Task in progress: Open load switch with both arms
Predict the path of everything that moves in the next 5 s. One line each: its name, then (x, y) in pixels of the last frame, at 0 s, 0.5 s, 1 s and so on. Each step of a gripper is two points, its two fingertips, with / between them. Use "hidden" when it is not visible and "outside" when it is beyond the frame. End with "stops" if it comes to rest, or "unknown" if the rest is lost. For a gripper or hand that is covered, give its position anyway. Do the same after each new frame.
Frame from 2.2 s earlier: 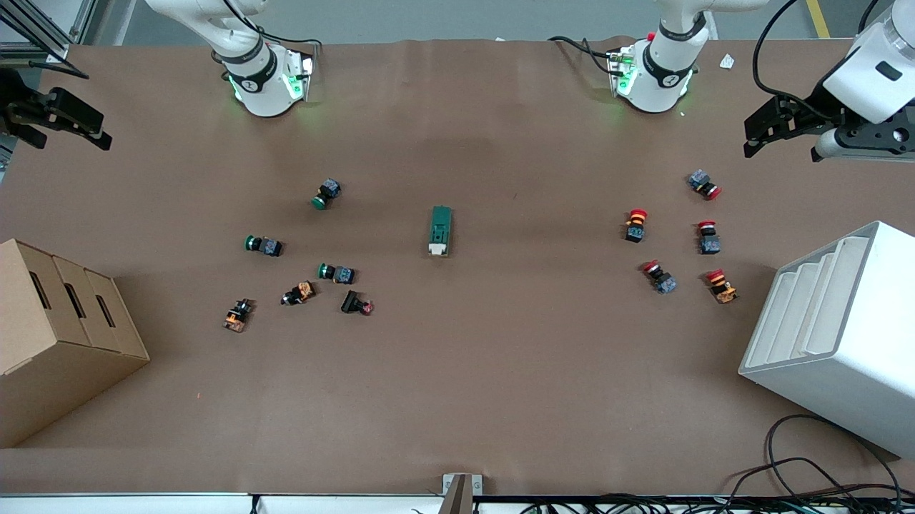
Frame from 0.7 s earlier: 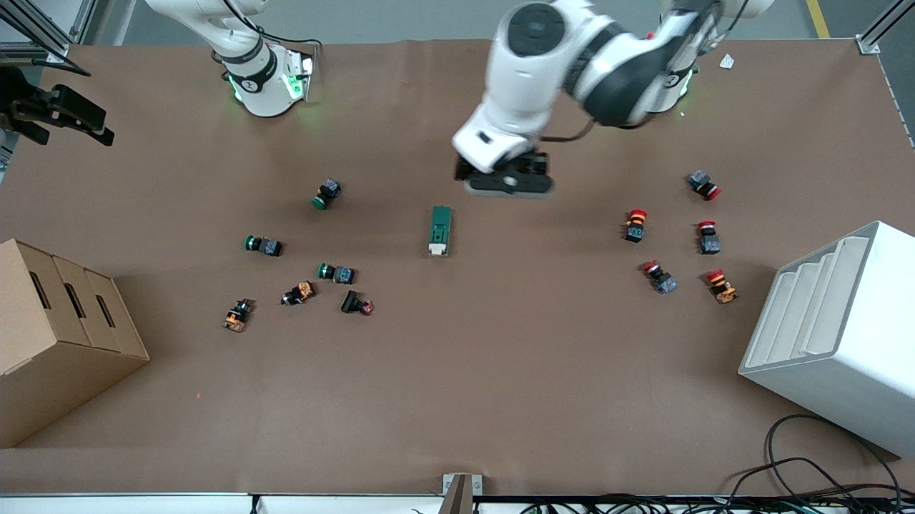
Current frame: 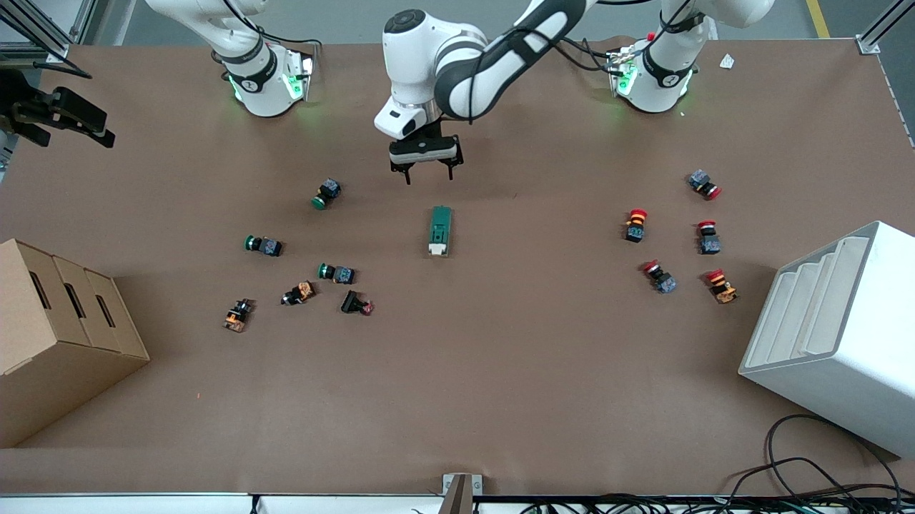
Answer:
robot's left gripper: (409, 182)/(448, 177) (411, 182)/(446, 180) (420, 196)/(454, 194) (421, 210)/(455, 211) (425, 217)/(459, 219) stops
robot's right gripper: (51, 142)/(111, 143) (55, 148)/(115, 149) (97, 167)/(150, 173) (188, 180)/(234, 199) (294, 198)/(333, 226) (363, 211)/(391, 244) (410, 220)/(430, 254) (424, 224)/(442, 256) (422, 220)/(440, 252) (421, 209)/(441, 241) (423, 188)/(443, 219)

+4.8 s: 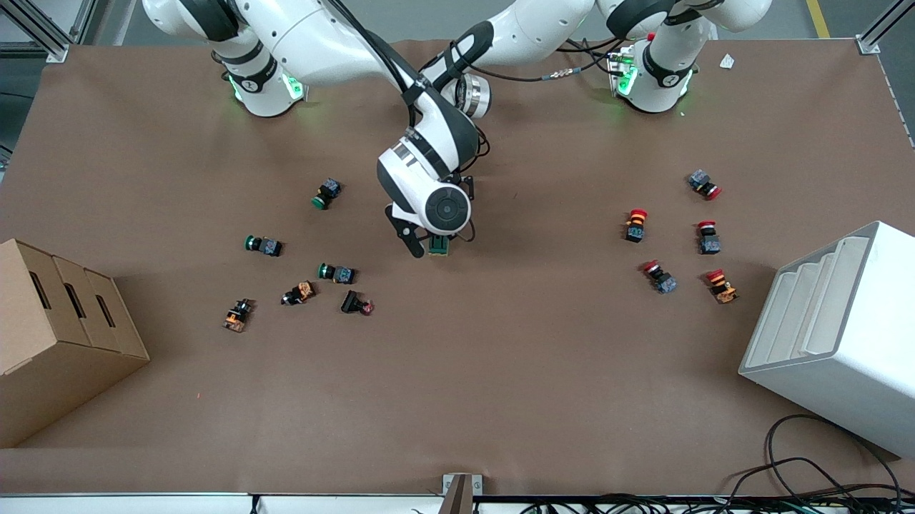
robot's left gripper: (425, 216)/(459, 218) (425, 216)/(460, 218) (425, 216)/(460, 218) (425, 216)/(460, 218) (426, 213)/(460, 213) (414, 194)/(449, 189) (410, 203)/(450, 193) (449, 234)/(495, 220) (538, 250)/(593, 237) (627, 258)/(689, 254) (722, 212)/(788, 213)
robot's right gripper: (423, 193)/(444, 224) (423, 182)/(444, 212) (421, 182)/(441, 212) (420, 185)/(441, 214) (378, 208)/(407, 236) (293, 246)/(333, 264) (209, 264)/(255, 272) (166, 266)/(214, 271) (122, 270)/(171, 272) (110, 266)/(161, 267) (113, 256)/(164, 257)

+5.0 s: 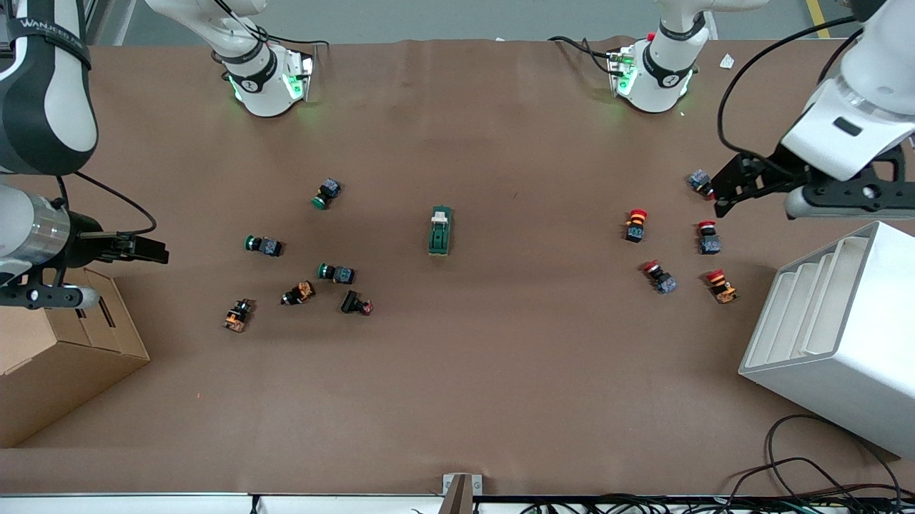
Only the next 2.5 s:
robot's left gripper: (720, 213)/(786, 215) (759, 185)/(822, 192) (741, 163)/(802, 173) stops
robot's right gripper: (113, 257)/(164, 258) (94, 233)/(148, 234) (84, 191)/(139, 192) (70, 173)/(127, 175) (64, 166)/(121, 167) (46, 147)/(103, 151)

